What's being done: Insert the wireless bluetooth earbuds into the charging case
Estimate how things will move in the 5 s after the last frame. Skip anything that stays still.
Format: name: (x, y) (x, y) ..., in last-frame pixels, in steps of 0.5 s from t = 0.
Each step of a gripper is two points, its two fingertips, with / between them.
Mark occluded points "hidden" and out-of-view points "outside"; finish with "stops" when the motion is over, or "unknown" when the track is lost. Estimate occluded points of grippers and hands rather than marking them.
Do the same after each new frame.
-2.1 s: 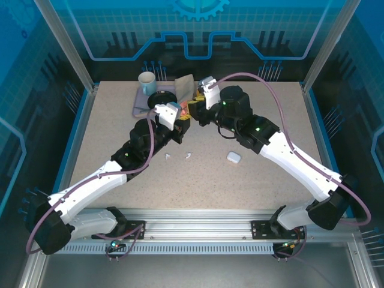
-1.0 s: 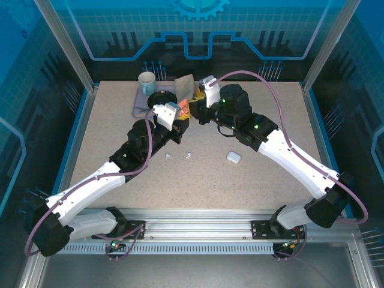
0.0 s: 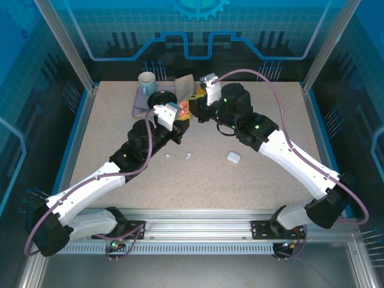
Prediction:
pink charging case: (185, 107) (185, 107) (185, 107) (185, 107) (185, 107) (185, 107) (185, 108) (185, 108) (183, 109) (181, 112) (182, 117)
robot's left gripper: (184, 112)/(188, 114) (184, 112)/(188, 114) (184, 112)/(189, 115) (184, 112)/(189, 114) (184, 112)/(189, 114) (184, 112)/(188, 114) (184, 112)/(188, 114) (185, 112)/(189, 115) (184, 112)/(188, 115) (180, 115)/(184, 118) (183, 120)/(186, 123)
robot's right gripper: (189, 100)/(192, 99) (188, 103)/(191, 102) (189, 103)/(192, 102) (189, 103)/(192, 102) (190, 102)/(193, 101) (191, 102)/(193, 100) (191, 102)/(193, 101) (190, 106)/(192, 105) (192, 107)/(195, 104) (198, 103)/(207, 97) (198, 106)/(210, 105)

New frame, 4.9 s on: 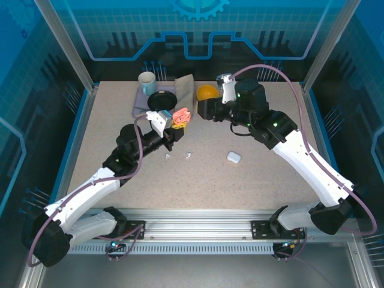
pink charging case: (181, 116) (184, 122) (185, 122) (185, 122) (185, 122) (186, 122) (187, 122) stops
robot's left gripper: (182, 119)/(185, 122) (186, 124)/(189, 128) (188, 125)/(190, 128) (188, 125)/(190, 129) (188, 125)/(191, 129) stops
robot's right gripper: (199, 104)/(210, 102) (192, 115)/(203, 115) (190, 118)/(200, 117) (191, 121)/(200, 120) (191, 120)/(197, 119) (193, 119)/(196, 118) (199, 115)/(201, 114) (201, 113)/(203, 112) (196, 117)/(197, 115) stops

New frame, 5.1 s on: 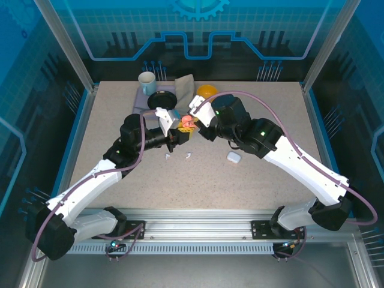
robot's right gripper: (198, 118)/(199, 116) (195, 122)/(196, 120) (193, 123)/(196, 116) (190, 118)/(197, 107) (206, 99)/(214, 95) (201, 109)/(202, 108) (199, 113)/(199, 113) (200, 116)/(200, 116) (201, 117)/(201, 117) (198, 118)/(198, 118) (202, 115)/(203, 115)

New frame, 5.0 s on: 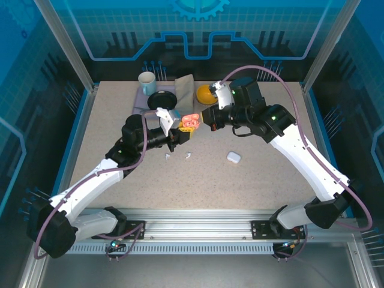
robot's right gripper: (202, 115)/(203, 115) (197, 117)/(197, 117) (197, 117)/(197, 117) (201, 116)/(201, 116) (195, 117)/(195, 116) (199, 118)/(199, 118) (199, 104)/(201, 104) (188, 100)/(191, 99) (193, 115)/(194, 115) (201, 117)/(202, 117) (201, 120)/(203, 120)

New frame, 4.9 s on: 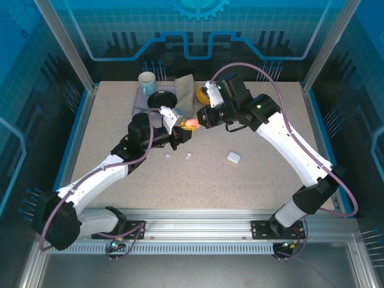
pink charging case: (192, 124) (208, 122) (208, 127) (208, 132) (209, 137) (209, 137) (209, 137) (209, 137) (209, 137) (209, 137) hidden
white charging case: (234, 157) (234, 157) (234, 157) (234, 157) (234, 157) (234, 157) (234, 157) (234, 157) (230, 157) (213, 157) (203, 158)
robot's left gripper: (193, 124)/(195, 127) (207, 124)/(209, 125) (212, 135)/(215, 134) (204, 139)/(212, 137) (188, 120)/(200, 115) (166, 115)/(183, 110) (152, 116)/(169, 108) (153, 119)/(169, 109) (161, 130)/(173, 118) (177, 152)/(190, 142) (174, 149)/(188, 140)
robot's right gripper: (198, 118)/(200, 118) (236, 127)/(240, 128) (238, 134)/(243, 136) (236, 134)/(244, 136) (233, 138)/(250, 144) (229, 153)/(246, 162) (226, 148)/(242, 157) (226, 154)/(241, 162) (228, 154)/(236, 159) (213, 155)/(220, 159) (202, 156)/(214, 164)

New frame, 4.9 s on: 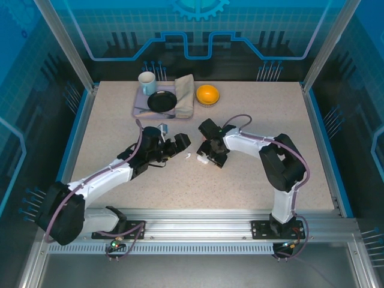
white charging case: (203, 158) (202, 158) (202, 159) (203, 160) (204, 159) (204, 159) hidden hidden hidden hidden (196, 141)
robot's left gripper: (176, 150)/(189, 141) (170, 147)/(184, 138) (169, 147)/(182, 136) (168, 150)/(182, 139) (170, 160)/(183, 149) (184, 168)/(196, 160) (194, 165)/(202, 161) (200, 161)/(206, 157) (203, 158)/(207, 157) (202, 155)/(205, 155) (195, 143)/(196, 143)
robot's right gripper: (203, 156)/(216, 164) (199, 154)/(212, 161) (197, 156)/(210, 163) (197, 158)/(210, 164) (199, 159)/(210, 164) (201, 156)/(210, 163) (201, 155)/(209, 162) (200, 154)/(208, 162) (201, 153)/(209, 161) (208, 130)/(219, 142) (206, 130)/(216, 133)

